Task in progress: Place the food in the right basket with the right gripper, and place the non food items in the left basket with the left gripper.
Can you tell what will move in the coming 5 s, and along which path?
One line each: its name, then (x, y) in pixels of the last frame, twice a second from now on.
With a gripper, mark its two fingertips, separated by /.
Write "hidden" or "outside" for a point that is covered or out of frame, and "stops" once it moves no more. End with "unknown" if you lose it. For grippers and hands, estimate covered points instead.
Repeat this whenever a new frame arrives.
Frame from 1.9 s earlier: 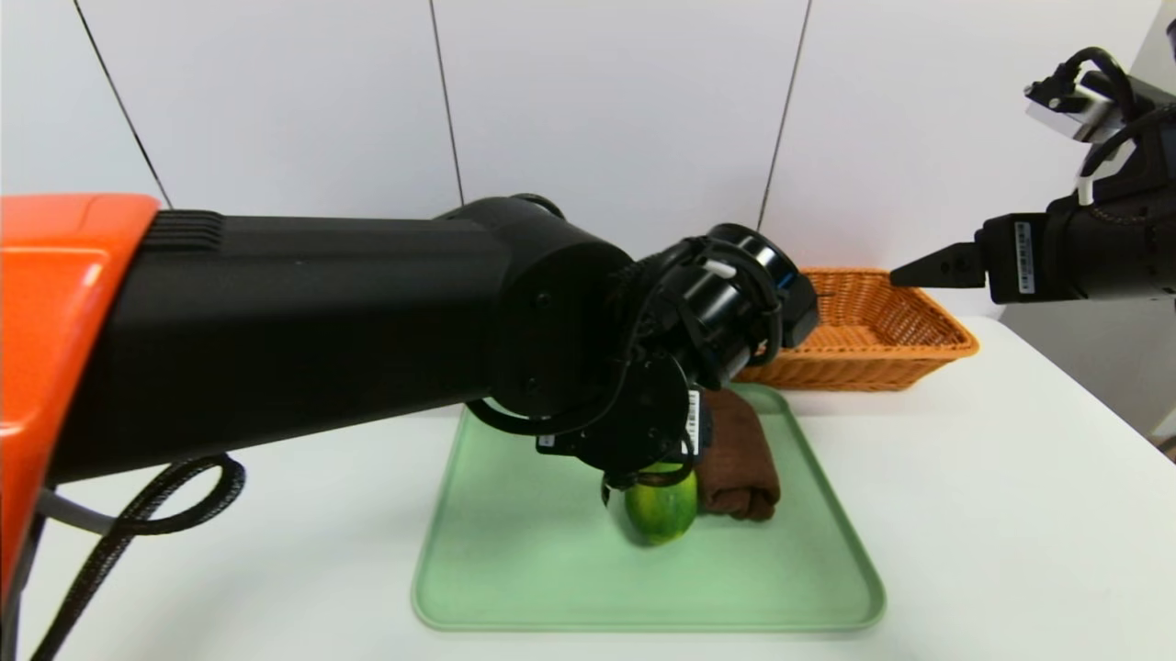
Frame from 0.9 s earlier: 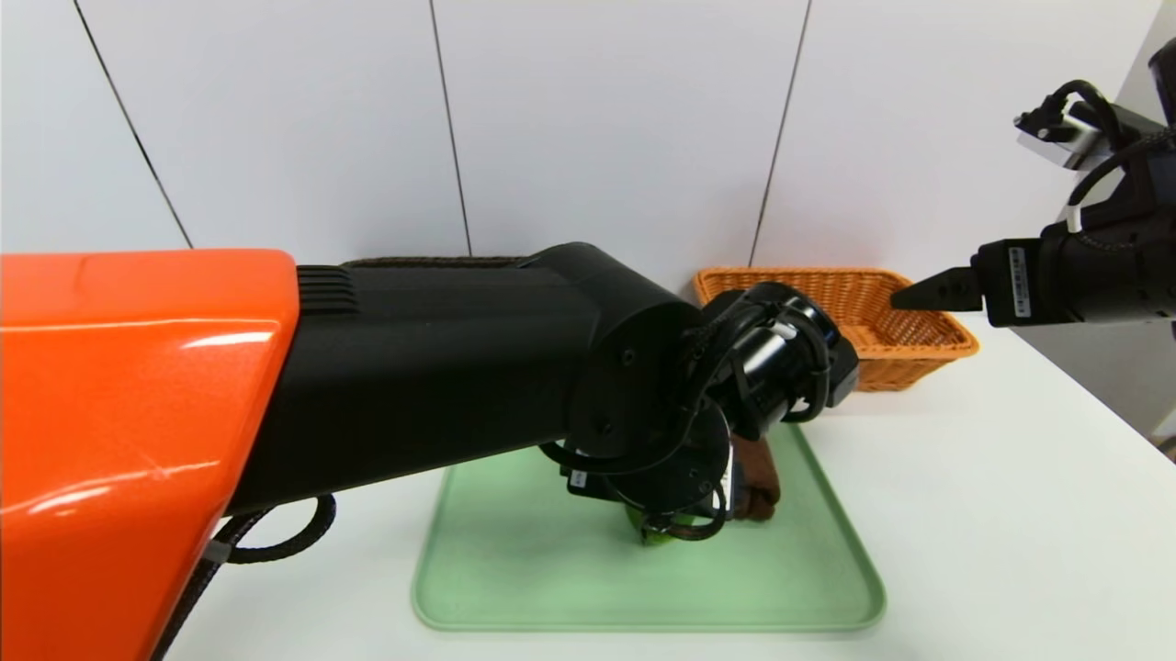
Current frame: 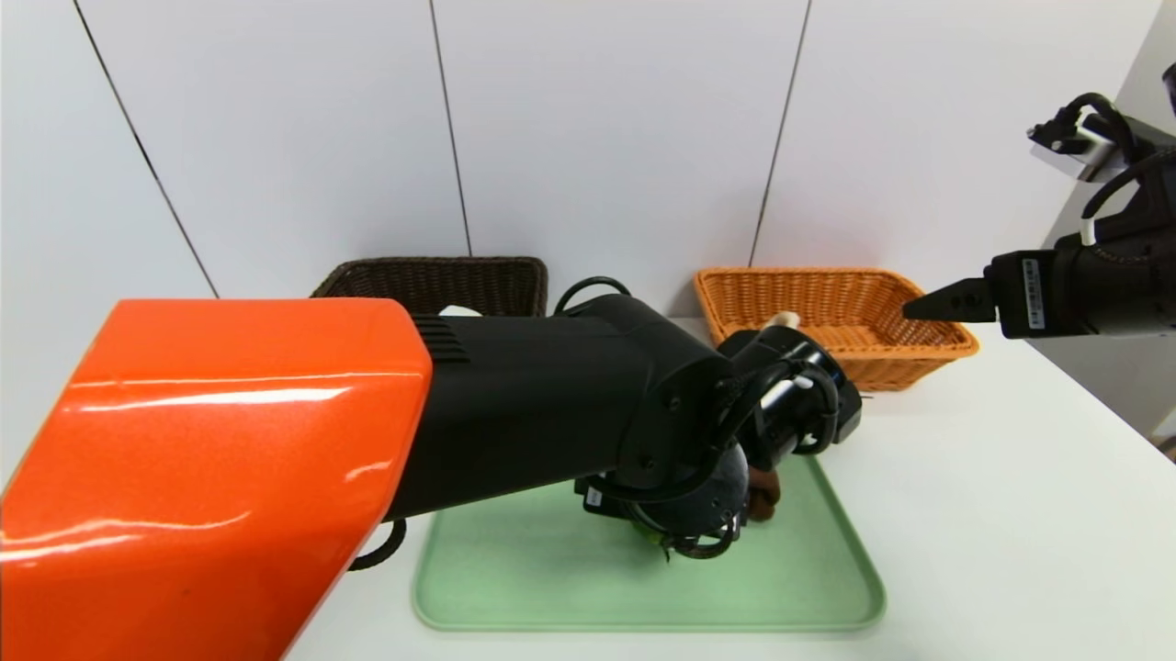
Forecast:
brown rolled towel: (728, 454) (728, 454) (728, 454) (728, 454) (728, 454) hidden hidden hidden (610, 308) (506, 269) (467, 285)
robot's left gripper: (605, 481)/(707, 500) (604, 475)/(709, 494) (605, 459)/(713, 477) (663, 399)/(770, 423) (691, 407)/(788, 438) (684, 424)/(775, 456) (708, 432)/(746, 445) (702, 386)/(718, 390) (617, 290)/(634, 292) (480, 223)/(496, 223) (454, 263)/(468, 263)
robot's right gripper: (914, 314)/(1019, 307) (916, 314)/(1021, 306) (915, 314)/(1020, 307) (911, 318)/(1014, 310) (908, 327)/(1011, 319) (905, 339)/(1007, 330) (903, 339)/(1004, 331) (901, 335)/(1002, 327) (898, 335)/(998, 327) (896, 340)/(995, 331) (895, 345)/(995, 336)

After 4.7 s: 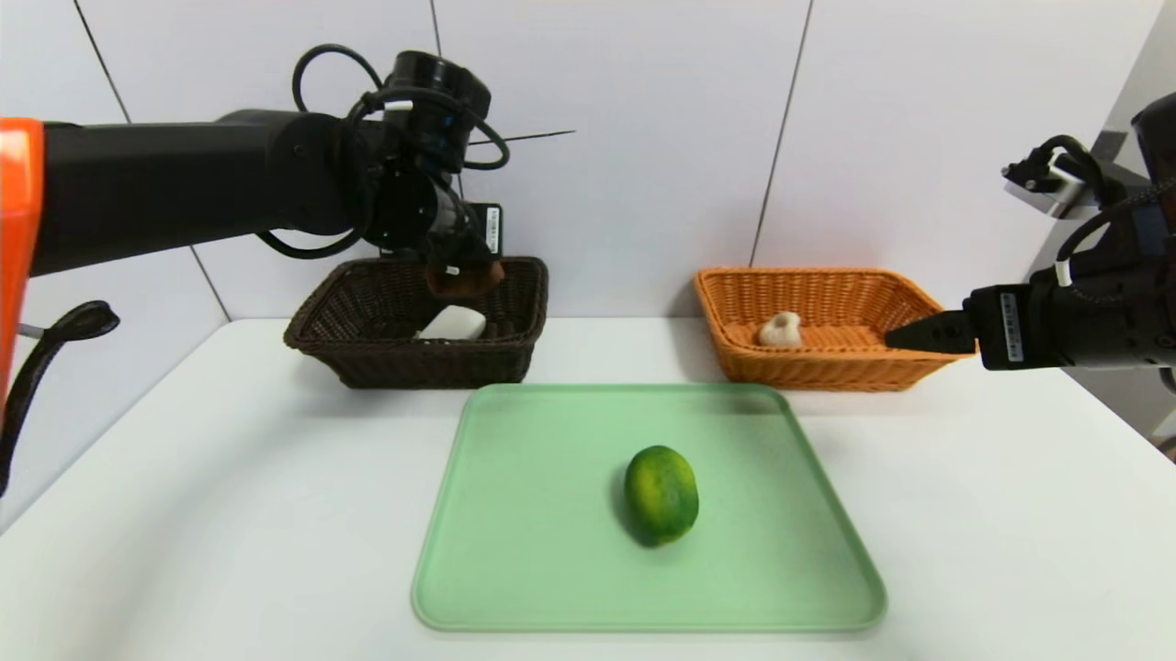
brown rolled towel: (465, 270) (468, 297) (496, 310) stops
green lime: (661, 494) (661, 494) (661, 494) (661, 494) (661, 494) (661, 494) (661, 494) (661, 493) (671, 462) (716, 356) (787, 263)
robot's left gripper: (456, 241)/(471, 242) (445, 269)/(480, 270) (420, 254)/(484, 254) (347, 241)/(437, 230) (279, 347)/(393, 345) (237, 410)/(357, 416) (232, 408)/(354, 412) stops
robot's right gripper: (896, 343)/(996, 334) (896, 345)/(995, 335) (896, 343)/(996, 334) (855, 354)/(950, 331) (749, 413)/(836, 375) (664, 456)/(758, 426) (616, 499)/(709, 469) (617, 513)/(702, 486) (636, 496)/(688, 481) (689, 347)/(743, 345) (769, 254)/(819, 258)

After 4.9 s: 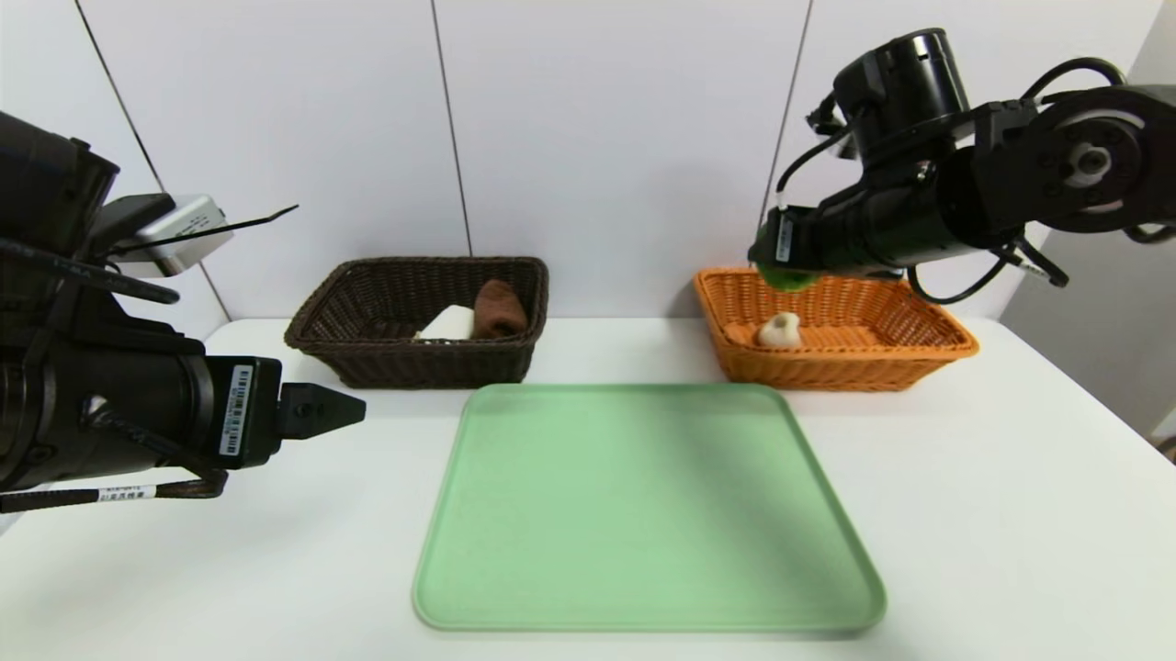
green lime: (786, 261) (790, 280) (761, 319) (751, 323) stops
robot's left gripper: (234, 402)/(356, 406) (232, 401)/(354, 404) (233, 401)/(354, 404) (237, 396)/(358, 397) (191, 376)/(320, 374) (47, 372)/(200, 369) outside/(30, 488) outside outside outside outside
robot's right gripper: (764, 258)/(815, 262) (770, 278)/(813, 280) (747, 309)/(797, 309) (746, 294)/(811, 295) (791, 250)/(876, 253) (897, 264)/(1010, 256) (1145, 421)/outside outside outside stops

